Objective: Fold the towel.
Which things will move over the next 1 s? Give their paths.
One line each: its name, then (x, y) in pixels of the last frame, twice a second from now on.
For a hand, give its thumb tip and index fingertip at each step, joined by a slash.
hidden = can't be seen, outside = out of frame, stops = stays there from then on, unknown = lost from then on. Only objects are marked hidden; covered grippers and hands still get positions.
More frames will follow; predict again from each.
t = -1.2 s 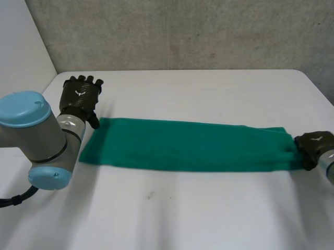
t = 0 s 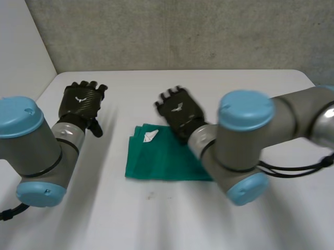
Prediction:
green towel: (185, 153) (187, 153) (175, 151)
left robot hand: (100, 135)/(106, 87) (128, 142)/(138, 94) (123, 129)/(128, 76)
right robot hand: (180, 143)/(157, 104) (240, 173)/(236, 156) (158, 166)/(143, 144)

